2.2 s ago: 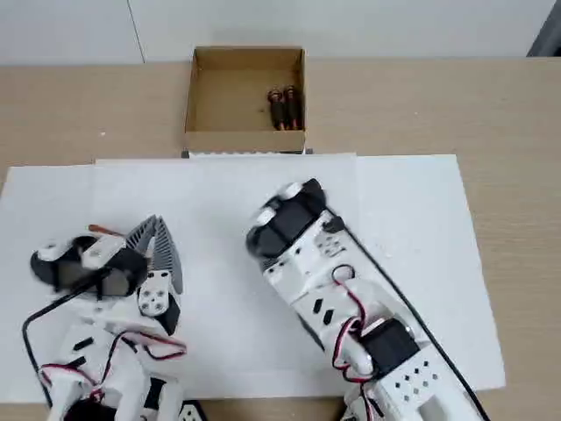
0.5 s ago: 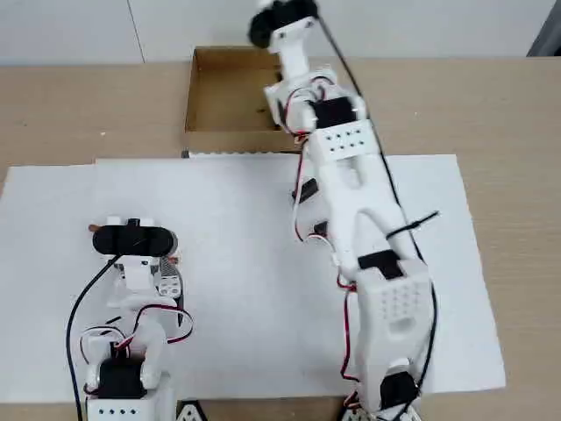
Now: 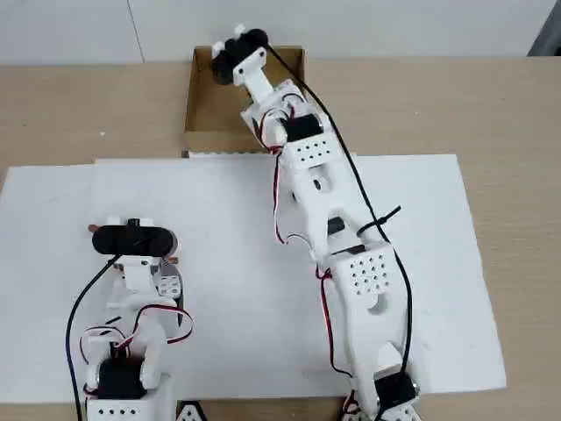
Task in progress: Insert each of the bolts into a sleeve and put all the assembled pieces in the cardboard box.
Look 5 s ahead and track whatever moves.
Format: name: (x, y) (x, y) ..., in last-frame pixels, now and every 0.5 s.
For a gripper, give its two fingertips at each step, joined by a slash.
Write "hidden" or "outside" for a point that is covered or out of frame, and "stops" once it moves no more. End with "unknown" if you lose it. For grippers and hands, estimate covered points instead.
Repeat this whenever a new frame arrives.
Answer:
right gripper: (252, 114)/(267, 107) (250, 114)/(270, 105) (263, 122)/(283, 116) (276, 131)/(295, 126) (288, 161)/(310, 156) (294, 185)/(318, 180) (294, 190)/(316, 186) (294, 190)/(316, 185) (294, 185)/(316, 180) (297, 185)/(316, 186) (301, 189)/(317, 199)

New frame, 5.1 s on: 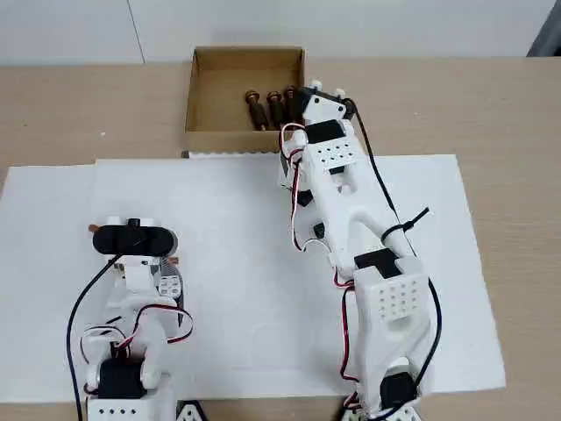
black sleeve: (309, 195) (310, 196) (310, 196) hidden hidden hidden (404, 264) (413, 267) (421, 267) (421, 259) (422, 242)
left gripper: (161, 232)/(169, 232) (161, 232)/(169, 232) (161, 232)/(169, 232) (160, 232)/(168, 232) (159, 232)/(167, 232) (148, 229)/(156, 229) (134, 226)/(142, 227) (118, 204)/(127, 206) (106, 191)/(113, 199) (100, 210)/(103, 228) (105, 221)/(102, 240)
right gripper: (302, 189)/(317, 202) (304, 189)/(316, 203) (308, 187)/(320, 200) (317, 181)/(332, 189) (325, 176)/(344, 178) (350, 207)/(370, 211) (379, 248)/(401, 255) (399, 267)/(422, 276) (407, 266)/(430, 276) (407, 257)/(430, 267) (409, 241)/(431, 252)

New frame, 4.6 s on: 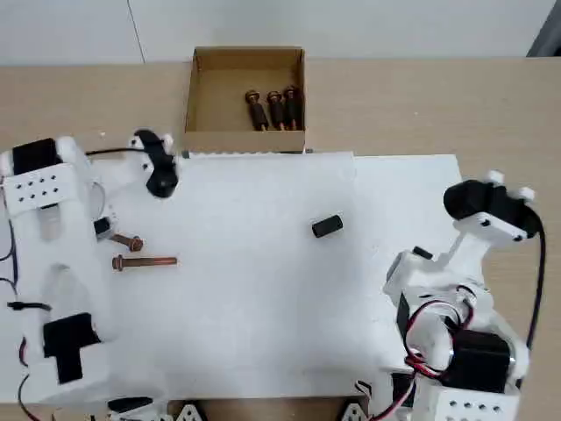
black sleeve: (421, 257) (421, 243) (416, 246) (416, 246) (416, 246) (416, 246) (417, 248) (418, 249) (415, 252) (397, 264) hidden
copper bolt: (117, 237) (117, 237) (117, 237) (116, 237) (116, 239) (117, 239) hidden hidden hidden (223, 90) (216, 122)
left gripper: (99, 214)/(101, 234) (108, 220)/(105, 240) (116, 221)/(112, 241) (117, 226)/(114, 245) (122, 234)/(120, 248) (125, 236)/(124, 246) (140, 208)/(140, 218) (154, 180)/(155, 189) (173, 148)/(175, 157) (209, 101)/(218, 107) (214, 113)/(226, 116)
right gripper: (407, 255)/(430, 266) (407, 242)/(430, 253) (403, 246)/(425, 255) (403, 246)/(425, 255) (403, 246)/(425, 255) (403, 246)/(425, 255) (404, 247)/(426, 256) (404, 247)/(427, 257) (402, 250)/(424, 258) (385, 256)/(407, 259) (356, 261)/(378, 258)

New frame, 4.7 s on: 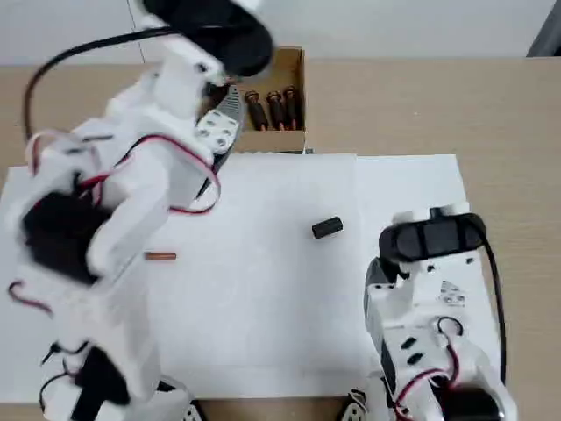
black sleeve: (390, 268) hidden hidden hidden hidden (246, 273) (250, 267) (249, 265) (253, 265) hidden hidden
copper bolt: (223, 90) (211, 144) (199, 197) (192, 240) (202, 241) (212, 242) (229, 255) (236, 259) (246, 263) (260, 258) (273, 252)
left gripper: (224, 82)/(235, 87) (208, 134)/(220, 135) (192, 186)/(205, 183) (182, 228)/(196, 222) (192, 230)/(206, 224) (203, 232)/(217, 226) (217, 246)/(235, 242) (220, 251)/(250, 249) (222, 244)/(257, 255) (202, 231)/(225, 240) (179, 219)/(187, 221)
right gripper: (378, 259)/(401, 259) (342, 262)/(363, 257) (306, 265)/(325, 256) (275, 269)/(291, 256) (260, 274)/(276, 260) (244, 279)/(260, 263) (242, 278)/(257, 261) (242, 275)/(257, 258) (245, 273)/(260, 256) (256, 269)/(271, 254) (272, 263)/(288, 249)

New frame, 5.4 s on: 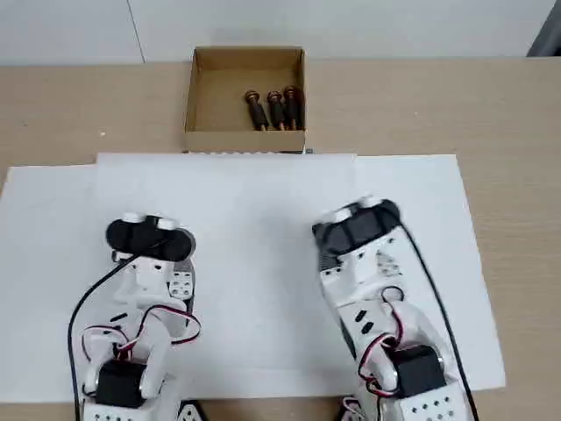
black sleeve: hidden (351, 204) hidden hidden hidden (239, 119) (216, 125) stops
copper bolt: hidden hidden (333, 125) (295, 93) hidden (238, 117) (213, 125) stops
right gripper: (323, 239)/(342, 232) (335, 210)/(356, 206) (324, 132)/(344, 127) (288, 103)/(305, 96) (255, 112)/(269, 103) (248, 112)/(273, 98) (262, 111)/(285, 99) (276, 134)/(297, 122) (290, 157)/(309, 146) (323, 208)/(339, 193) (337, 221)/(346, 202)

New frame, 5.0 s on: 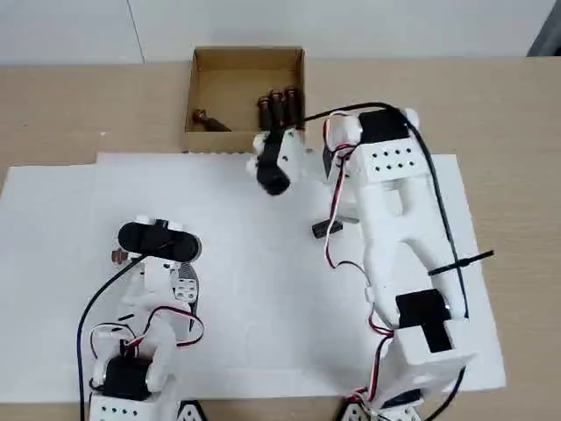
black sleeve: (327, 227) (327, 227) (327, 226) (326, 225) (335, 222) (357, 216) (386, 224) (430, 268) (438, 285) hidden hidden
left gripper: (185, 237)/(193, 239) (185, 237)/(193, 239) (185, 237)/(193, 239) (185, 237)/(193, 239) (185, 237)/(193, 239) (185, 237)/(193, 239) (185, 237)/(193, 239) (171, 235)/(179, 236) (157, 234)/(165, 236) (144, 251)/(153, 251) (130, 267)/(143, 264)
right gripper: (337, 221)/(346, 202) (333, 235)/(334, 211) (330, 241)/(325, 216) (329, 235)/(324, 216) (336, 229)/(335, 214) (353, 222)/(362, 210) (378, 227)/(395, 218) (421, 266)/(440, 266) (428, 281)/(447, 284) (437, 294)/(456, 298) (447, 305)/(467, 311)

